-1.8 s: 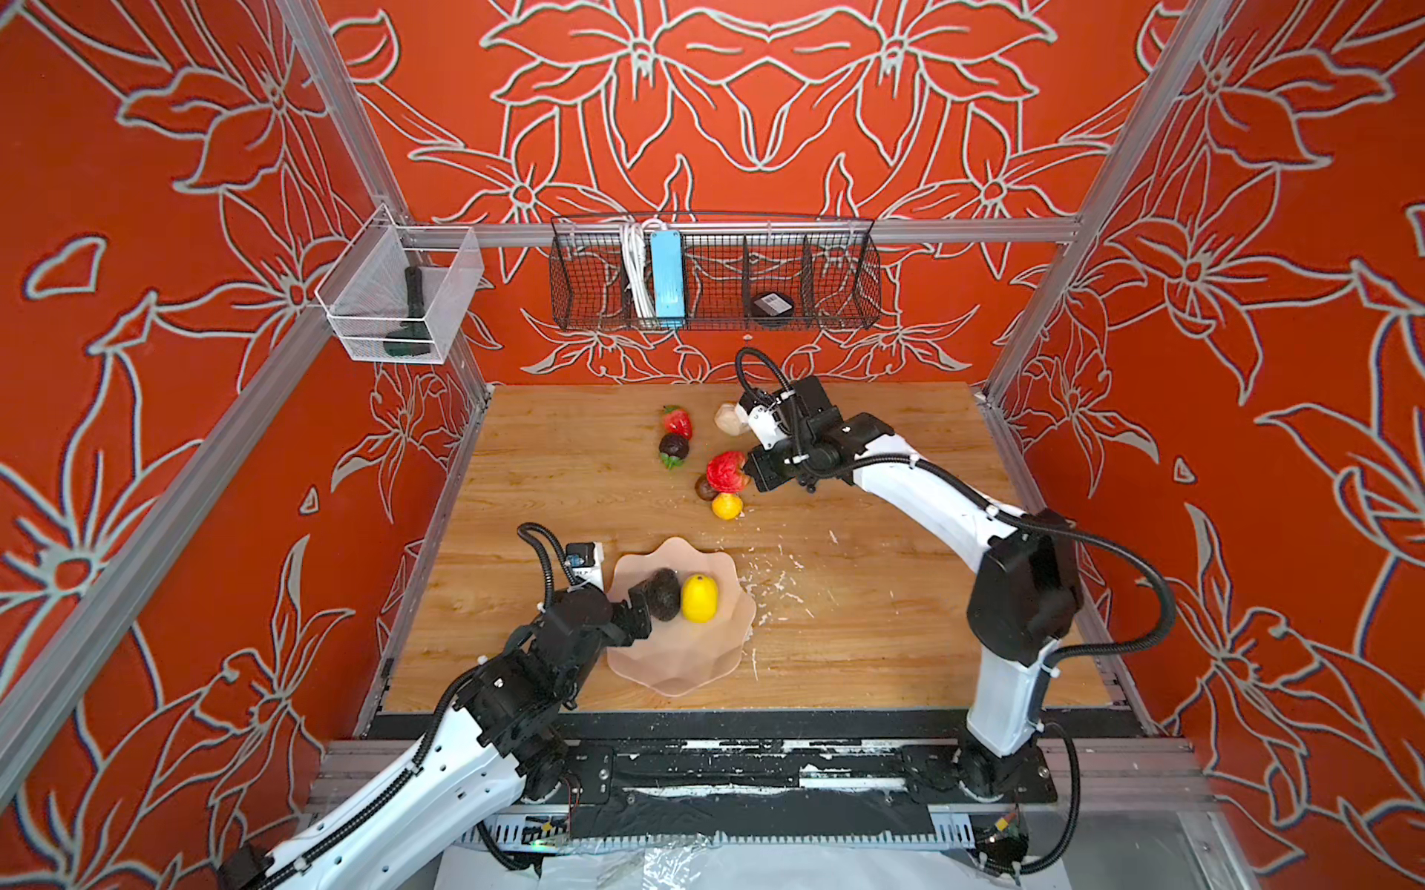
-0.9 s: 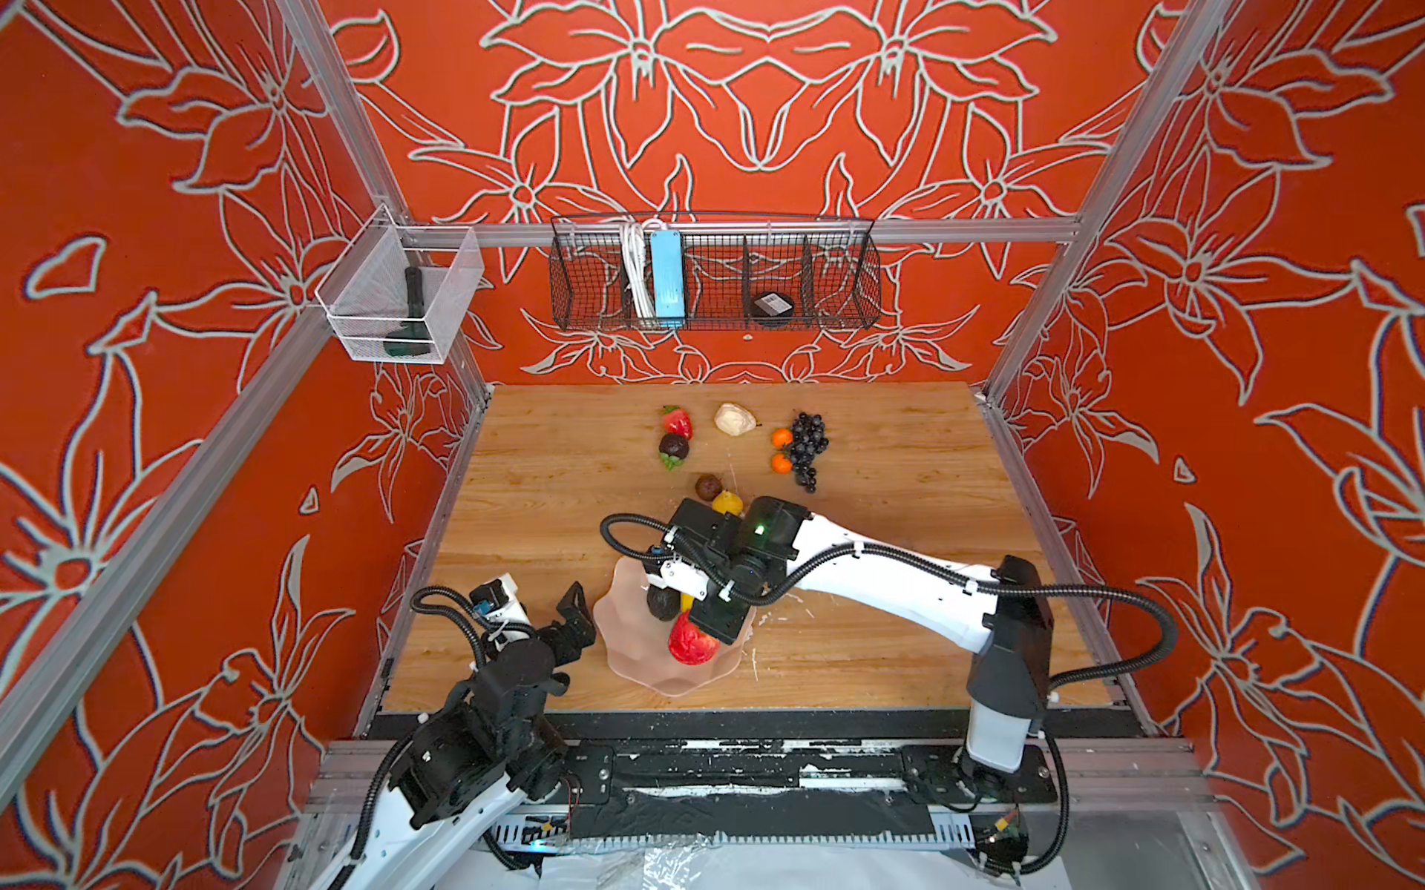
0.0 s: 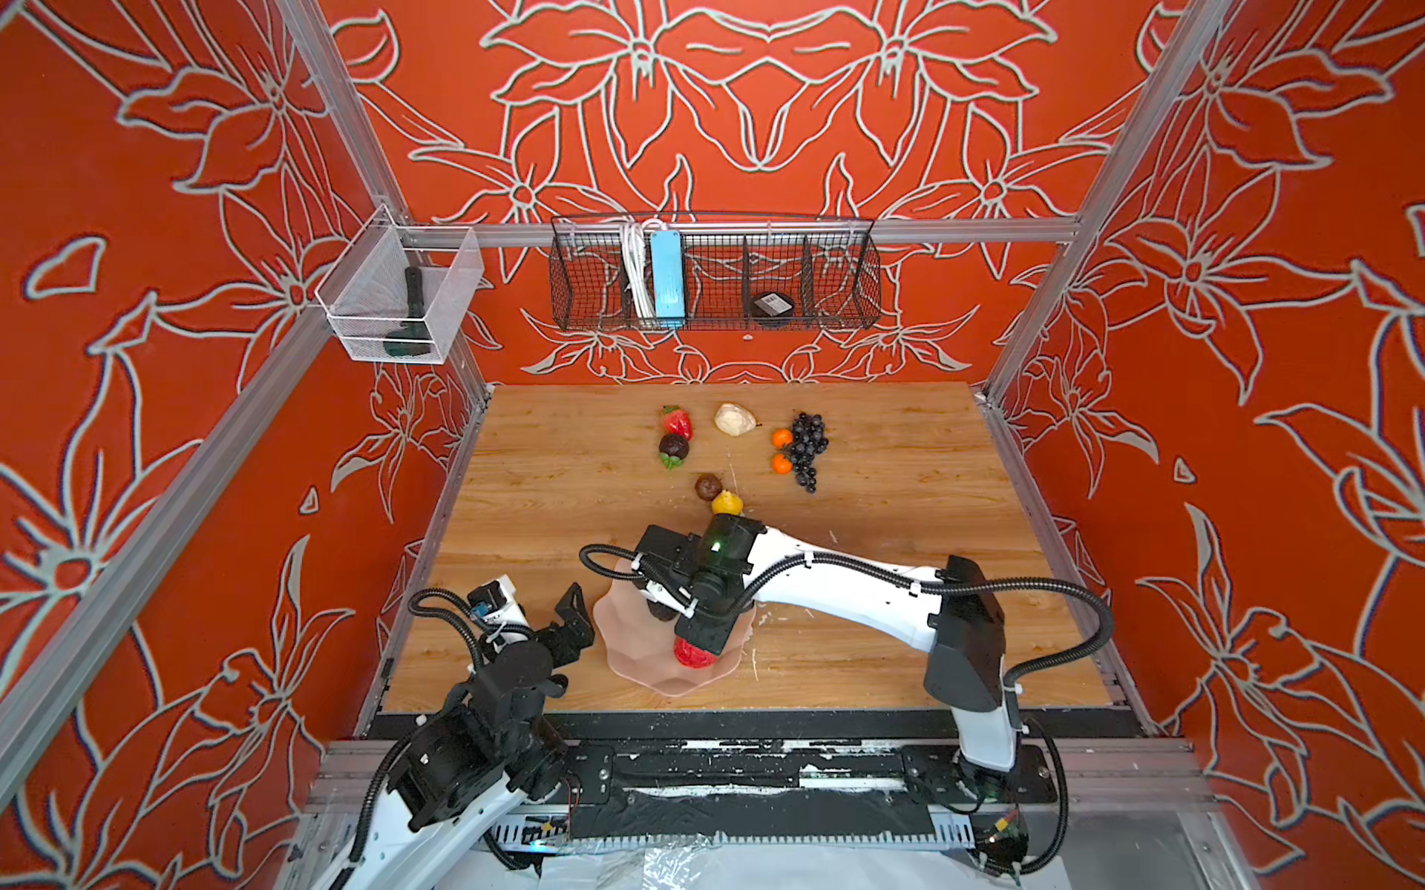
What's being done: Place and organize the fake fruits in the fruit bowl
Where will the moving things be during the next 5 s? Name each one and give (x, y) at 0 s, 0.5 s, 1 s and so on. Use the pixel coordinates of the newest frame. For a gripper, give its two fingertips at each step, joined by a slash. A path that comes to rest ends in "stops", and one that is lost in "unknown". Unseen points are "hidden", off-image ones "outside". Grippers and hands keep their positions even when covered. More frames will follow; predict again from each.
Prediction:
left gripper: (577, 583)/(592, 632) (577, 583)/(592, 632) (577, 583)/(592, 632) (577, 583)/(592, 632) (580, 583)/(595, 632) (599, 583)/(612, 631) (631, 587)/(639, 631) stops
right gripper: (681, 632)/(712, 647) (679, 632)/(710, 647) (663, 632)/(697, 647) (656, 629)/(690, 647) (654, 622)/(690, 643) (686, 581)/(720, 605) (782, 496)/(797, 524) (763, 467)/(776, 491) (745, 456)/(762, 478) (730, 446)/(750, 466) (727, 440)/(746, 458)

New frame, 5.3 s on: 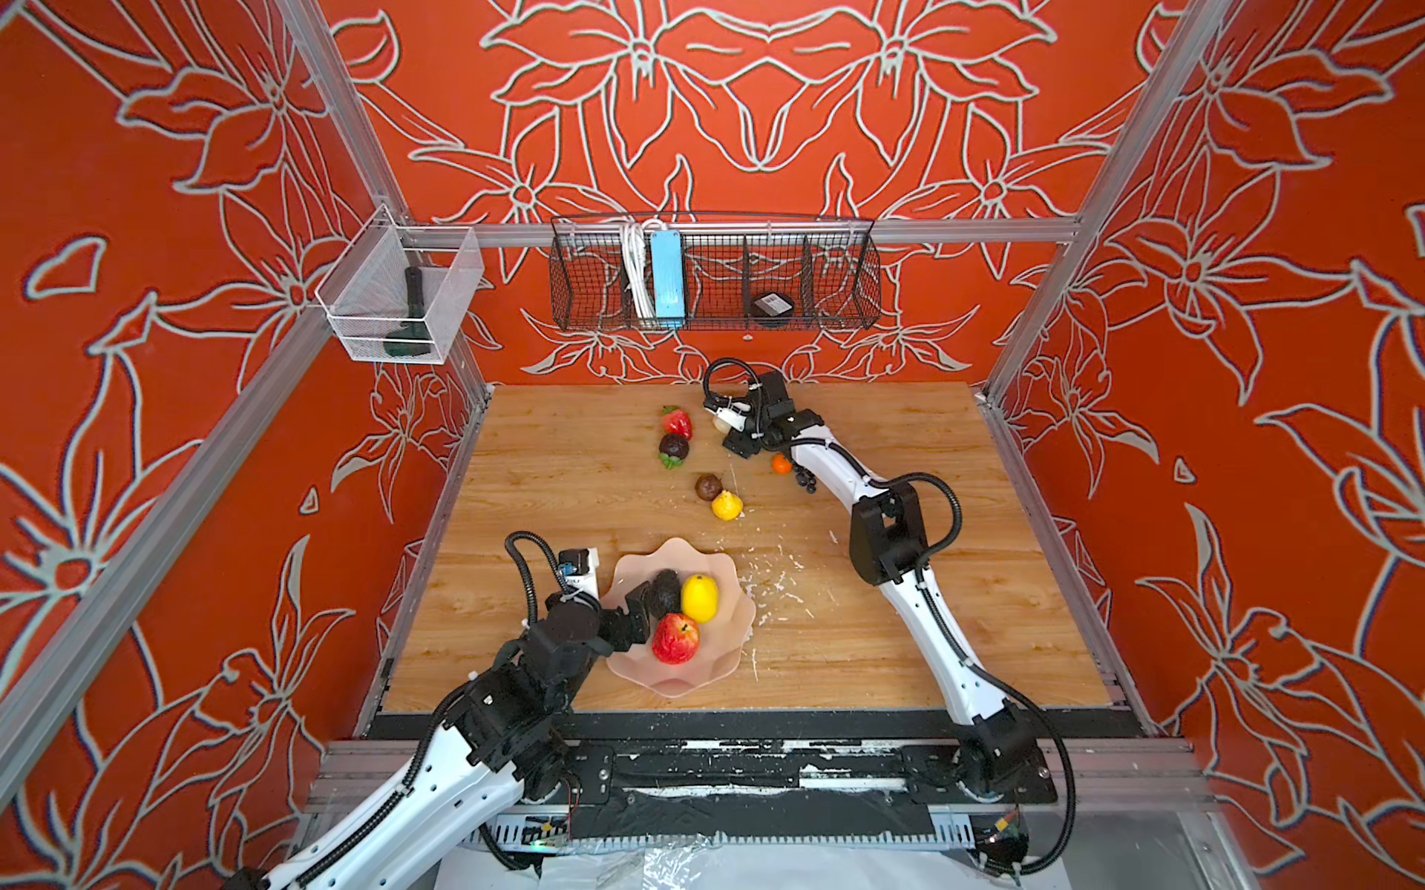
cream pear-shaped fruit: (733, 418) (731, 420) (736, 429) (759, 422) (795, 452) (834, 498) (835, 511) (830, 513) (827, 515) (825, 518) (804, 529)
left gripper: (641, 590)/(648, 634) (641, 590)/(648, 634) (641, 590)/(648, 634) (651, 593)/(653, 634) (692, 581)/(703, 614) (742, 564)/(768, 586) (778, 550)/(798, 567) (786, 546)/(800, 558) (786, 545)/(799, 556) (785, 545)/(798, 556) (769, 544)/(781, 556)
right gripper: (726, 436)/(744, 454) (724, 435)/(742, 453) (729, 441)/(749, 454) (746, 437)/(771, 441) (782, 458)/(807, 473) (826, 490)/(847, 524) (828, 499)/(849, 537) (823, 502)/(841, 540) (820, 503)/(839, 542) (819, 504)/(838, 544) (822, 518)/(840, 561)

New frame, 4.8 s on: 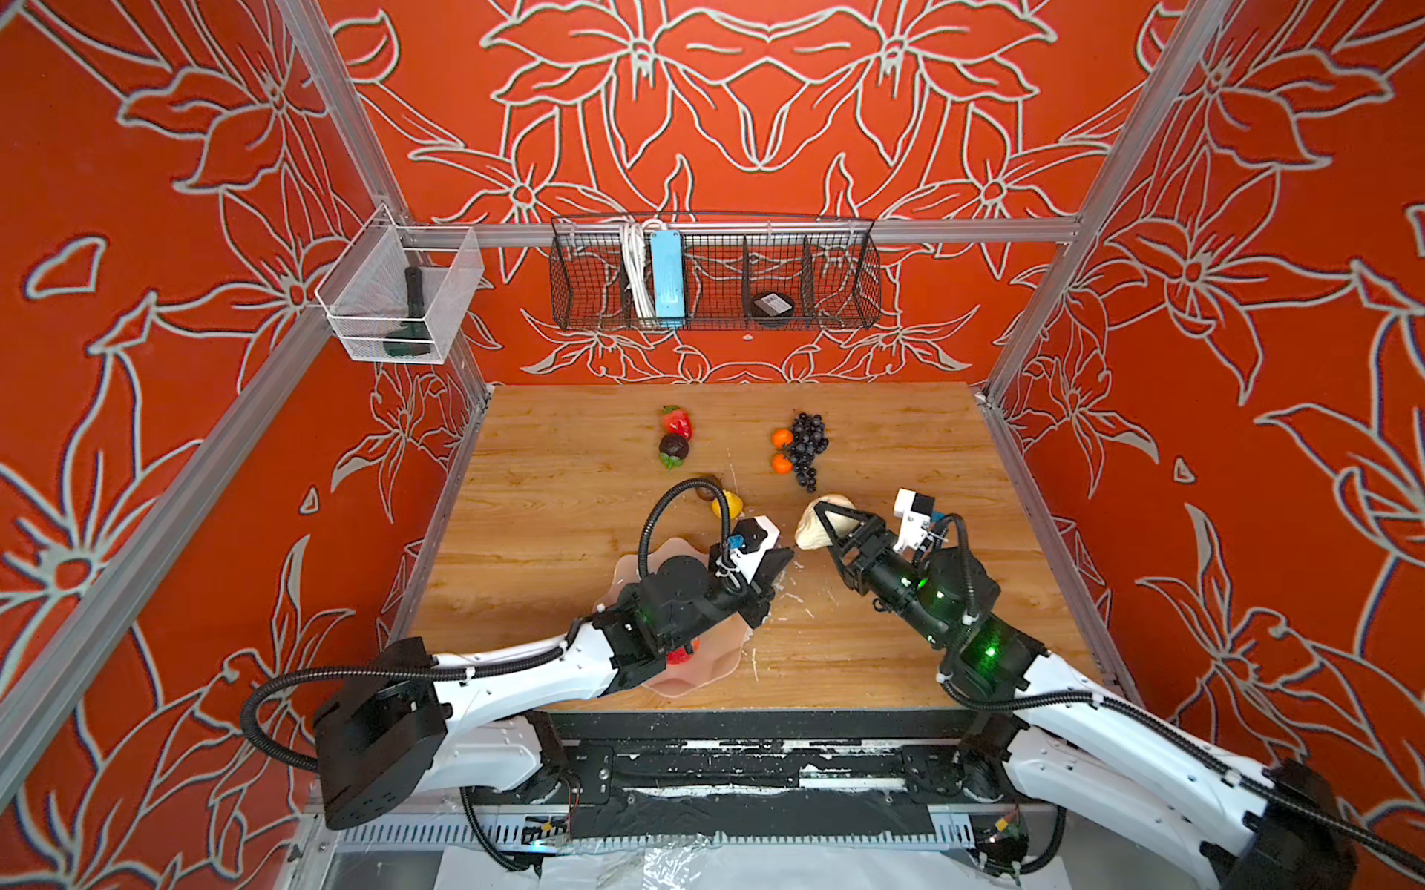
cream pear-shaped fruit: (822, 521) (768, 545) (701, 576) hidden hidden hidden hidden (635, 616) stops
left gripper: (781, 545)/(795, 554) (744, 541)/(753, 558) (664, 579)/(672, 607) (631, 598)/(638, 628) (636, 601)/(644, 629) (633, 603)/(645, 628) (629, 601)/(647, 627) (646, 541)/(657, 574) (668, 462)/(678, 493) (684, 432)/(699, 454) (668, 447)/(695, 452)
right gripper: (817, 505)/(835, 545) (830, 545)/(851, 592) (845, 565)/(862, 615) (844, 568)/(859, 617) (843, 570)/(858, 619) (840, 572)/(856, 619) stops

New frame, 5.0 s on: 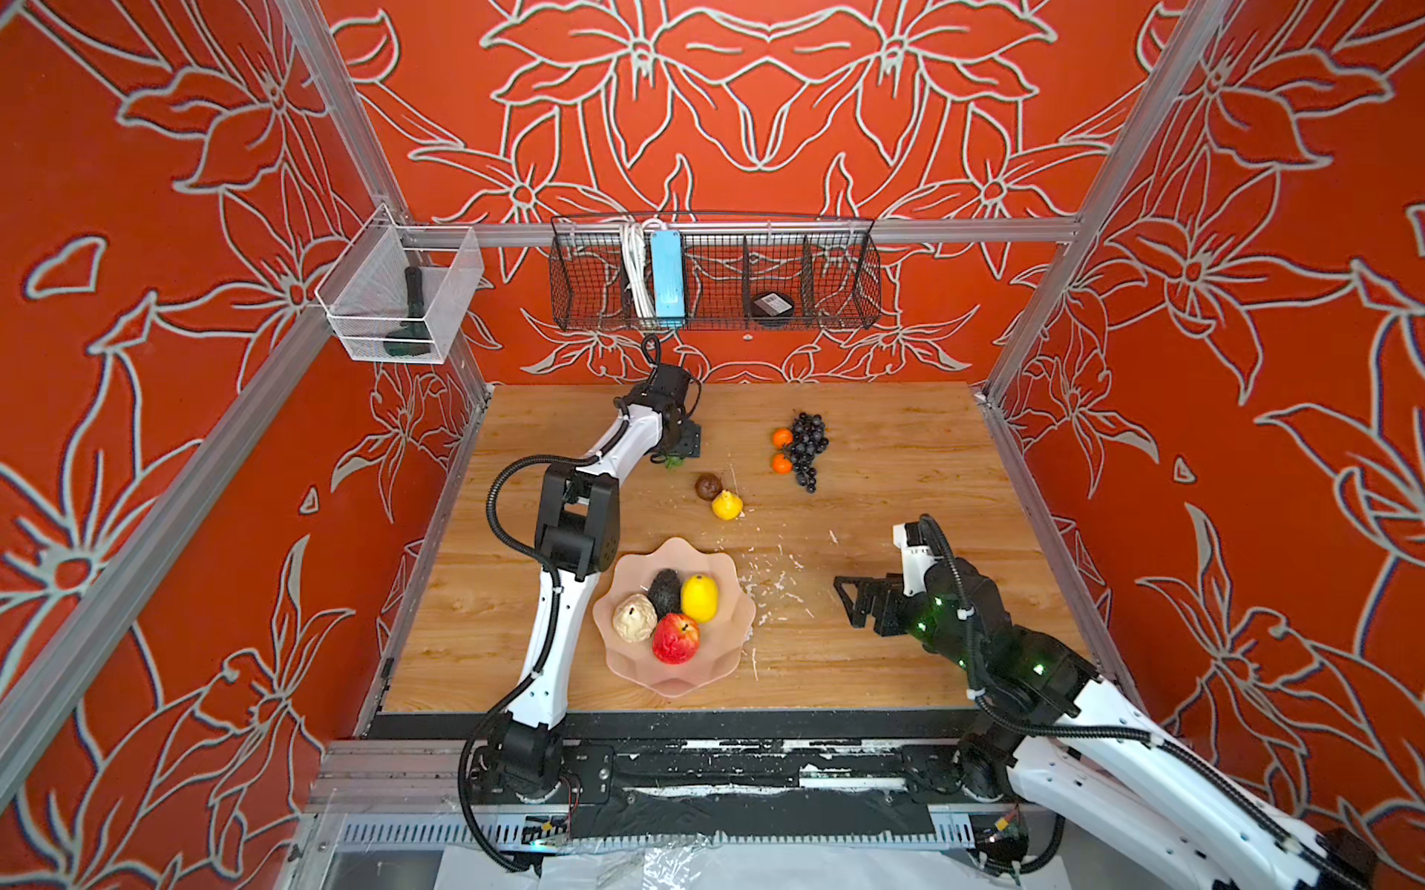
dark mangosteen with green cap: (672, 449) (665, 458) (657, 467) (656, 478) (686, 523) (702, 532) (717, 534) stops
left gripper: (668, 447)/(695, 452) (656, 457)/(684, 457) (644, 467)/(672, 463) (654, 460)/(665, 487) (684, 503)/(695, 527) (706, 514)/(708, 544) (719, 518)/(717, 550) stops
right gripper: (835, 578)/(855, 623) (830, 580)/(853, 624) (826, 581)/(851, 625) (790, 573)/(819, 610) (741, 554)/(773, 587) (732, 550)/(765, 584) (730, 548)/(762, 584) (730, 550)/(763, 588) (730, 554)/(761, 589) (730, 556)/(757, 585) (731, 557)/(752, 581)

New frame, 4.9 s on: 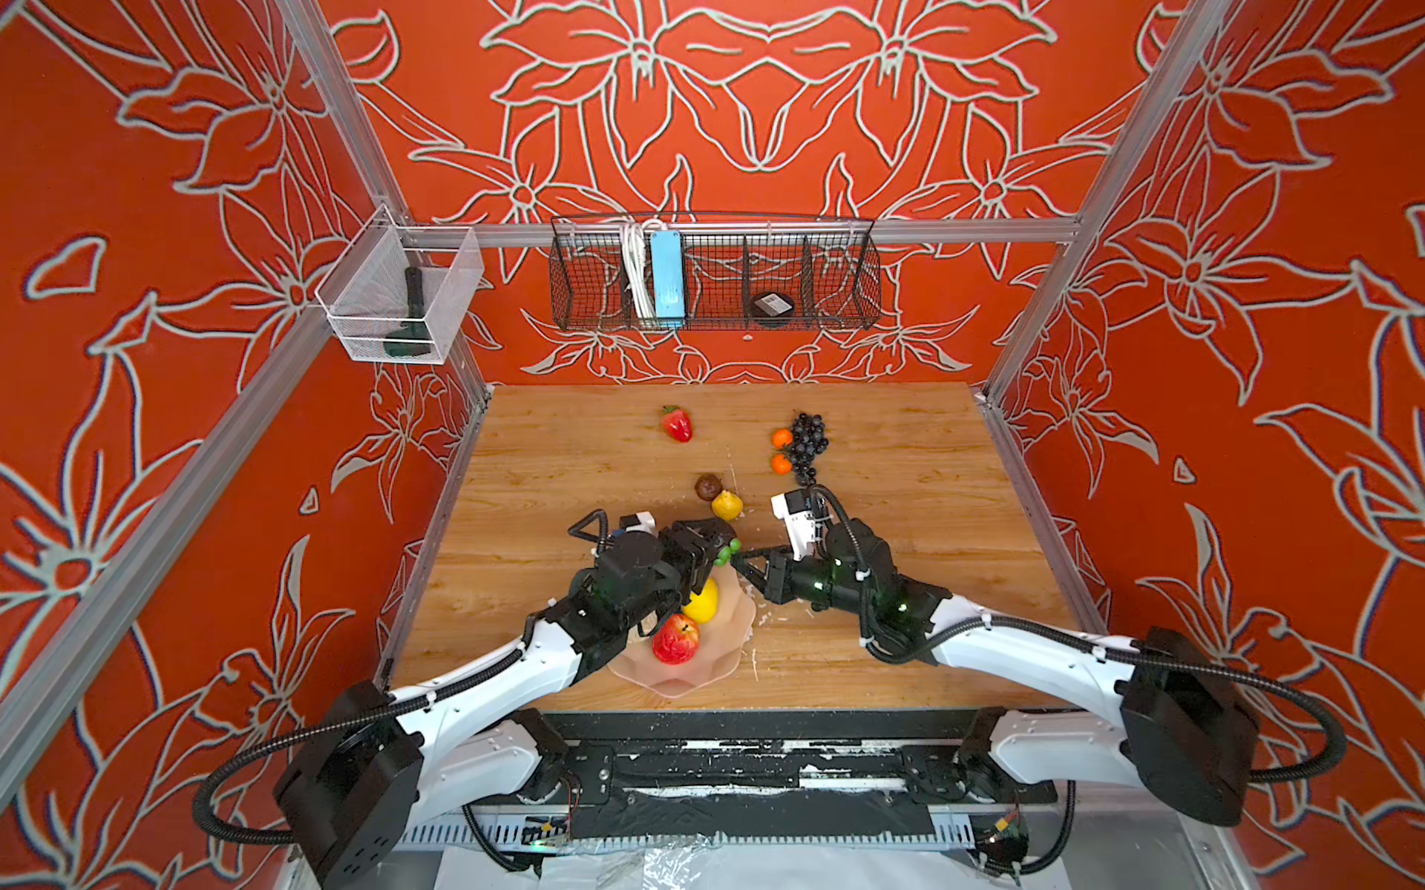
dark mangosteen with green cap: (721, 541) (725, 544) (733, 563) (726, 610) (722, 626) stops
left gripper: (719, 521)/(712, 558) (721, 519)/(711, 564) (677, 511)/(671, 556) (634, 524)/(642, 568) (622, 531)/(633, 576) (618, 535)/(629, 581) (615, 539)/(626, 586) (616, 540)/(627, 587) (624, 539)/(635, 584) (661, 492)/(672, 527) (687, 444)/(700, 474)
right gripper: (730, 556)/(753, 581) (732, 560)/(751, 581) (745, 571)/(754, 590) (743, 613)/(744, 629) (740, 626)/(739, 642) (738, 629)/(735, 646) (738, 631)/(733, 650) (743, 628)/(738, 648) (749, 618)/(743, 638) (781, 590)/(813, 634) (806, 595)/(837, 645)

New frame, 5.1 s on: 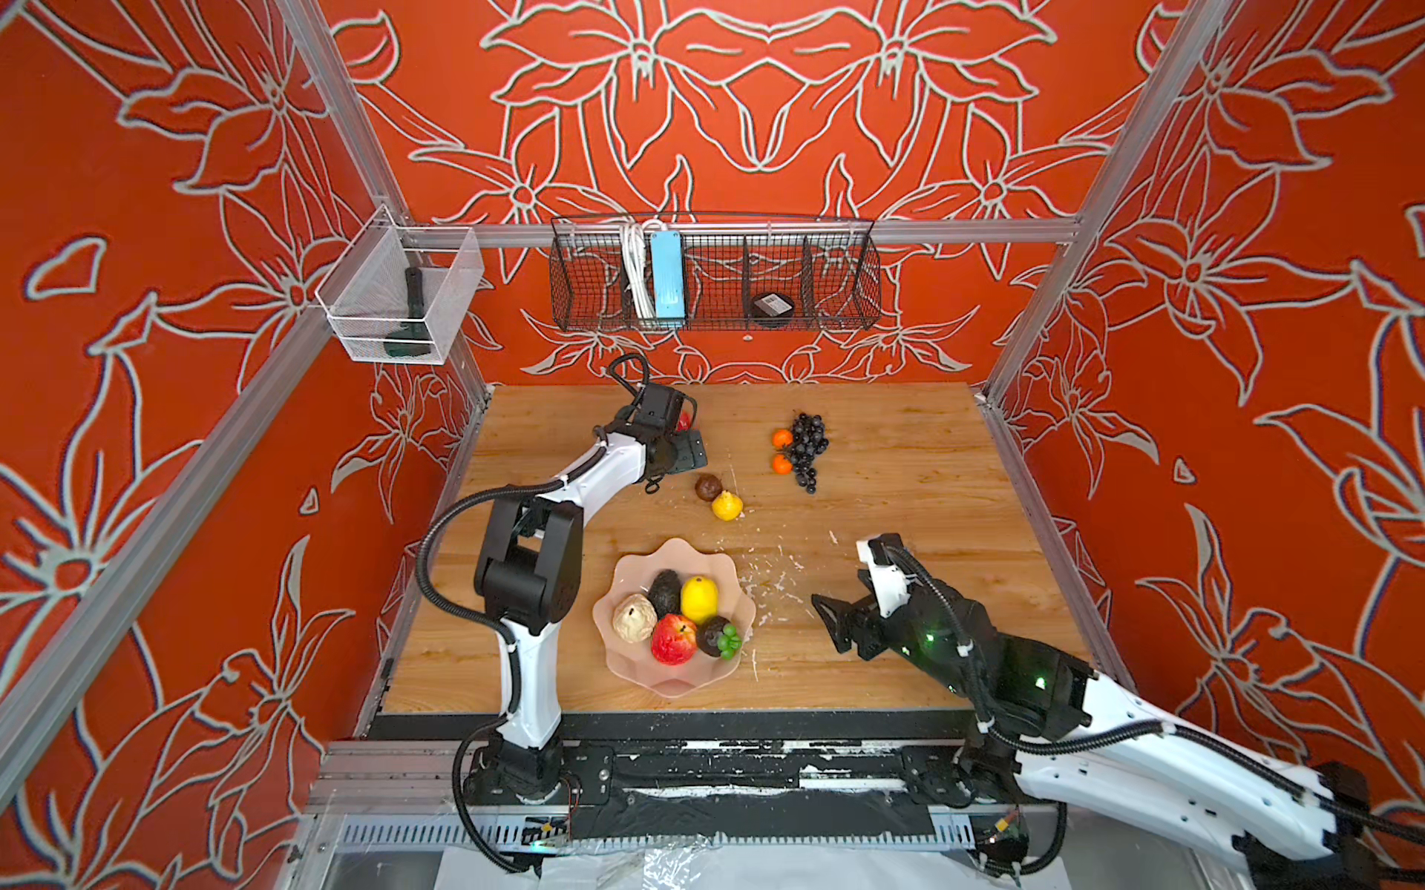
red strawberry: (677, 423) hidden hidden hidden hidden hidden hidden hidden (746, 614) stops
left gripper: (692, 434)/(706, 463) (692, 417)/(707, 443) (691, 414)/(710, 434) (684, 415)/(706, 425) (674, 423)/(695, 430) (659, 434)/(676, 449) (670, 470)/(685, 494) (699, 524)/(717, 552) (728, 577)/(749, 611) (740, 599)/(762, 635) (741, 601)/(764, 636)
right gripper: (810, 596)/(842, 647) (814, 603)/(843, 655) (808, 606)/(839, 657) (808, 610)/(837, 659) (808, 610)/(837, 661) (807, 612)/(835, 662) (798, 611)/(826, 657) (783, 605)/(814, 646) (769, 599)/(802, 636) (758, 597)/(790, 628) (753, 599)/(781, 625)

